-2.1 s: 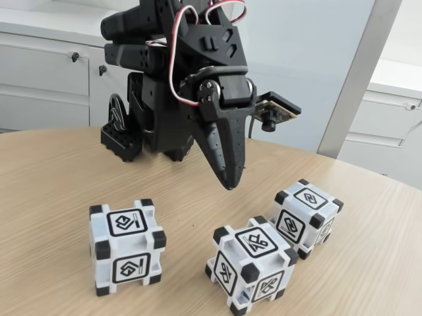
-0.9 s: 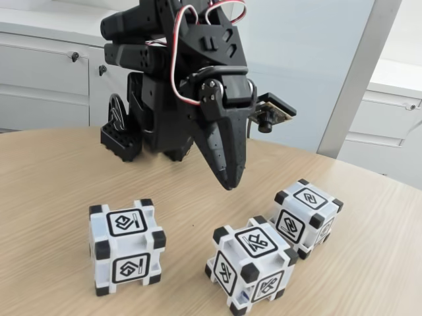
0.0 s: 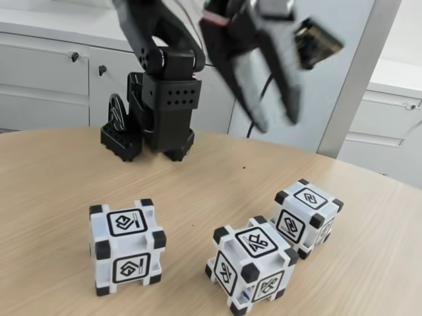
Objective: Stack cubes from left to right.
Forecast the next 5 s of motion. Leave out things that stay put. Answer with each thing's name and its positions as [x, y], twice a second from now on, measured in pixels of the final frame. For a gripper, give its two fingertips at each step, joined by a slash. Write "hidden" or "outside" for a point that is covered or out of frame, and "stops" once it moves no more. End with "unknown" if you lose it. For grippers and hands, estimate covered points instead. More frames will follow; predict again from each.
white cube with paperclip symbol: [307, 218] [307, 218] [307, 218] [307, 218] [306, 219] [306, 220] [304, 218] [303, 215] [320, 200] [338, 148] [284, 119]
gripper: [264, 136]/[284, 129] [289, 166]/[364, 182] [285, 176]/[343, 204] [281, 180]/[340, 209] [287, 193]/[347, 224] [275, 206]/[318, 240] [276, 209]/[314, 235] [277, 209]/[313, 231] [292, 198]/[330, 215] [321, 137]/[369, 131] [247, 115]/[279, 102]

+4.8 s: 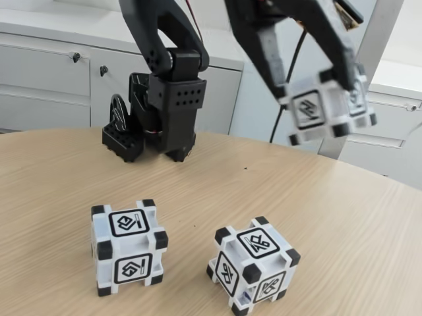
white cube with paperclip symbol: [328, 105] [218, 141] [148, 168] [138, 182] [132, 191] [133, 195] [125, 199] stops
gripper: [287, 111]/[330, 99] [174, 135]/[177, 133] [128, 151]/[112, 160] [122, 162]/[106, 180] [121, 171]/[107, 195] [122, 174]/[110, 203] [122, 165]/[105, 211] [152, 134]/[179, 146] [240, 130]/[336, 129] [247, 200]/[331, 240] [234, 230]/[287, 280]

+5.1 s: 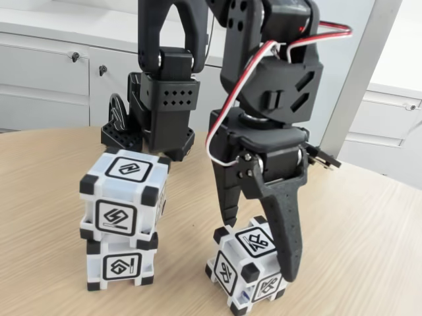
white cube with crossed-loop symbol: [251, 264] [237, 258] [235, 247] [282, 168] [273, 166] [265, 163] [264, 151] [268, 79] [243, 20] [148, 11] [141, 28]
gripper: [232, 231]/[279, 281] [215, 242]/[239, 282] [223, 233]/[246, 265] [262, 172]/[298, 173] [263, 163]/[300, 158] [240, 160]/[269, 166] [246, 152]/[276, 154] [250, 92]/[283, 78] [222, 37]/[248, 9] [146, 29]/outside [142, 57]/[140, 40]

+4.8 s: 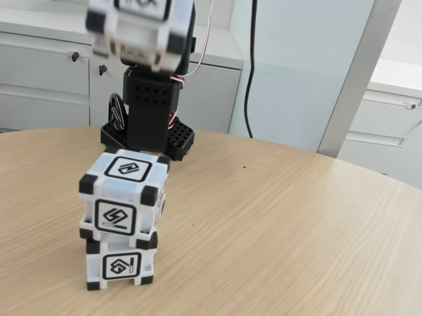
white cube with crossed-loop symbol: [140, 21] [141, 39] [136, 93] [138, 118] [140, 130] [139, 137] stops
gripper: [142, 38]/[140, 10] [139, 60]/[136, 39] [134, 101]/[130, 99] [135, 116]/[133, 123] [136, 125]/[135, 137] [136, 123]/[134, 140] [139, 99]/[131, 95] [172, 33]/[177, 12] [266, 6]/[266, 6] outside [275, 54]/[275, 54]

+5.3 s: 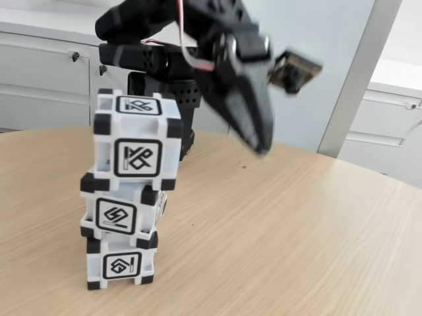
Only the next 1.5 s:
gripper: [260, 157]/[260, 157] [226, 190]/[226, 190] [173, 197]/[173, 197] [172, 197]/[172, 197]

